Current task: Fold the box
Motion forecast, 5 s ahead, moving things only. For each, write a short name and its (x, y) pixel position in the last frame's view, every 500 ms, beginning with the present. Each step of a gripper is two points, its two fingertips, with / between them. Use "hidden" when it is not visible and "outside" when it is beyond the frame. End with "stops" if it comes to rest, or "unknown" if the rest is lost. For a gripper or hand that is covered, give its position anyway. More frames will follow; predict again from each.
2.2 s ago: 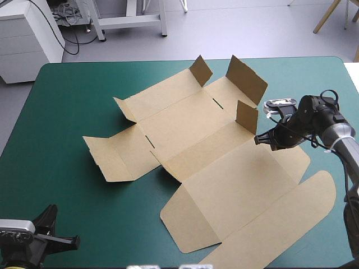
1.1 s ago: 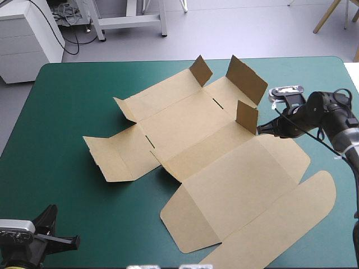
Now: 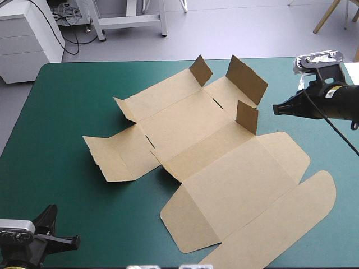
brown cardboard box: (218, 161) (218, 161) (218, 161) (218, 161) (218, 161) (218, 161) (211, 164) (191, 174) (177, 182) (179, 181) (181, 181)
right gripper: (291, 101)/(299, 100) (279, 106)/(297, 102) (264, 108)/(289, 102) (242, 104)/(262, 96) (240, 117)/(256, 109) (242, 119)/(250, 114) (238, 121)/(241, 119) (212, 127)/(214, 124) (189, 131)/(189, 128) stops

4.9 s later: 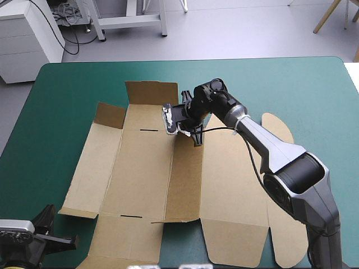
left gripper: (49, 205)/(54, 206) (49, 205)/(54, 206) (49, 205)/(54, 206) (43, 205)/(59, 206) (29, 194)/(66, 193) (17, 168)/(61, 164) (33, 149)/(69, 148) (40, 161)/(73, 160) (54, 164)/(72, 168) (66, 173)/(74, 175) (73, 190)/(83, 182)
right gripper: (190, 132)/(190, 128) (183, 135)/(183, 131) (181, 141)/(182, 123) (180, 129)/(186, 108) (202, 128)/(218, 107) (251, 140)/(279, 123) (267, 177)/(277, 155) (268, 180)/(277, 158) (267, 181)/(276, 159) stops

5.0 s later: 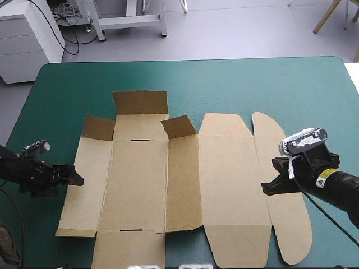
brown cardboard box: (180, 184) (181, 184) (182, 183) (182, 183) (180, 178) (177, 170) (177, 168) (181, 173) (184, 177) (189, 177) (187, 182)
left gripper: (73, 189)/(83, 182) (85, 195)/(98, 187) (89, 193)/(105, 182) (93, 192)/(101, 186) (99, 170)/(104, 168) (106, 137)/(110, 137) (119, 118)/(122, 119) (139, 116)/(140, 115) (158, 114)/(159, 112) (171, 117)/(171, 115) (167, 124)/(167, 121)

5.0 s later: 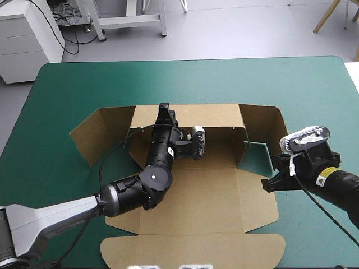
brown cardboard box: (187, 182) (187, 181) (187, 181) (187, 181) (187, 181) (186, 182) (184, 182) (183, 182) (182, 182) (178, 183) (175, 184)
right gripper: (267, 179)/(274, 159) (262, 164)/(263, 151) (252, 122)/(256, 111) (261, 94)/(266, 92) (260, 105)/(266, 105) (260, 117)/(266, 117) (256, 129)/(262, 129) (241, 137)/(247, 137) (226, 146)/(232, 144) (222, 146)/(231, 141) (219, 147)/(229, 137)

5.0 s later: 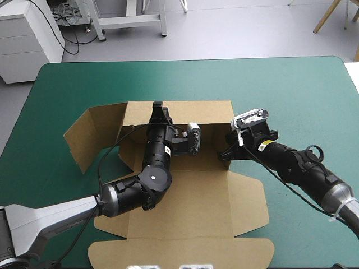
brown cardboard box: (175, 184) (178, 182) (181, 181) (184, 175) (188, 166) (189, 165) (190, 170) (190, 173) (191, 177) (195, 186) (196, 185)
left gripper: (163, 121)/(163, 118) (169, 128)/(171, 115) (176, 135)/(179, 112) (180, 141)/(184, 114) (184, 147)/(187, 120) (170, 120)/(156, 88) (85, 91)/(100, 83) (57, 121)/(62, 105) (57, 137)/(55, 117) stops
right gripper: (219, 147)/(229, 137) (221, 142)/(230, 136) (224, 138)/(230, 134) (228, 129)/(233, 127) (232, 117)/(236, 115) (233, 115)/(237, 113) (233, 118)/(238, 116) (233, 120)/(238, 118) (237, 119)/(241, 119) (239, 127)/(243, 126) (237, 121)/(244, 120)

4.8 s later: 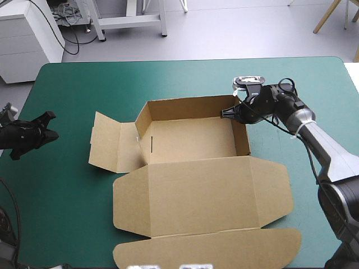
brown cardboard box: (196, 184) (196, 185) (197, 186) (197, 186) (197, 186) (197, 186) (197, 186) (196, 186) (190, 163) (184, 140) (179, 132)
left gripper: (58, 136)/(56, 116) (58, 136)/(56, 116) (58, 136)/(56, 116) (58, 136)/(56, 117) (59, 136)/(56, 117) (59, 136)/(56, 117) (58, 136)/(56, 117) (58, 137)/(56, 117) (59, 136)/(56, 120) (59, 136)/(57, 124) (66, 127)/(63, 117)
right gripper: (236, 124)/(241, 124) (238, 115)/(249, 114) (239, 106)/(258, 104) (241, 98)/(266, 94) (238, 125)/(264, 122) (226, 140)/(253, 137) (226, 140)/(253, 137) (238, 138)/(243, 138) (242, 112)/(246, 111) (245, 85)/(250, 83) (241, 79)/(246, 78)

